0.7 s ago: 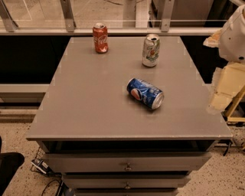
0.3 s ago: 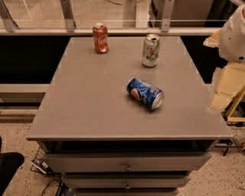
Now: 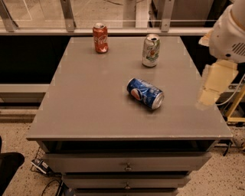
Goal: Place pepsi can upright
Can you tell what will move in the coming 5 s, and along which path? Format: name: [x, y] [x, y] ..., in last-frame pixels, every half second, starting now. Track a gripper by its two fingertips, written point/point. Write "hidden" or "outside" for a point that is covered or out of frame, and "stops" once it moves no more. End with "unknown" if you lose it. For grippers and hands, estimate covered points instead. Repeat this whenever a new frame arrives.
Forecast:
robot gripper: [201, 107]/[200, 42] [168, 101]/[177, 44] [148, 102]/[163, 51] [137, 105]/[156, 61] [132, 106]/[156, 67] [129, 105]/[157, 71] [129, 106]/[158, 75] [129, 106]/[157, 78] [134, 104]/[153, 83] [137, 101]/[150, 87] [138, 101]/[150, 86]

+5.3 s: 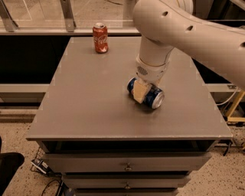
blue pepsi can: [146, 93] [148, 88] [152, 84] [152, 82] [158, 80] [162, 79] [162, 80] [161, 81] [155, 85] [151, 90] [152, 92]
robot gripper: [138, 101]/[150, 86] [140, 96]/[151, 82] [145, 90]/[154, 78] [147, 88]/[154, 77] [154, 86]/[159, 74] [158, 85]/[162, 73] [156, 87]/[161, 74] [154, 89]/[160, 76] [149, 92]/[155, 79] [144, 97]/[150, 84] [144, 100]/[151, 87]

